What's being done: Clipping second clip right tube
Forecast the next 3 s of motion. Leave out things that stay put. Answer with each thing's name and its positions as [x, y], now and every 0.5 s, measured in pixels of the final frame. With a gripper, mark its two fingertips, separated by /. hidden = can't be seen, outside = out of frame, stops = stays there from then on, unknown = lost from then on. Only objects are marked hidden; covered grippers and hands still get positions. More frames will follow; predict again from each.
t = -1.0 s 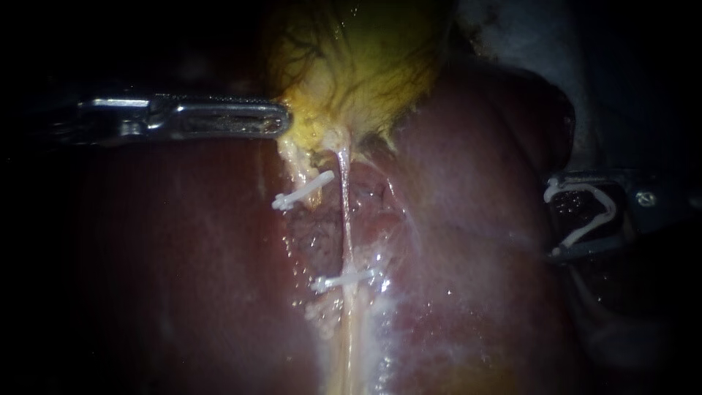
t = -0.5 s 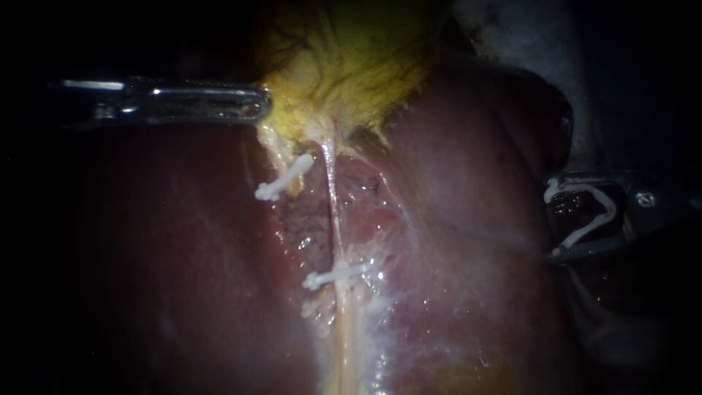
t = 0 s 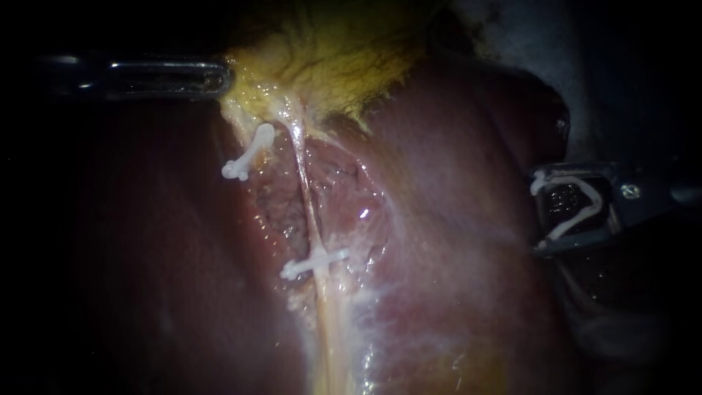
white polymer clip: [567, 206] [494, 212] [422, 217] [377, 217] [340, 217] [319, 233] [308, 246]
right gripper: [534, 176]/[537, 251] [458, 186]/[463, 256] [383, 197]/[388, 261] [342, 203]/[344, 255] [306, 208]/[309, 249] [283, 227]/[293, 267] [269, 244]/[281, 282]

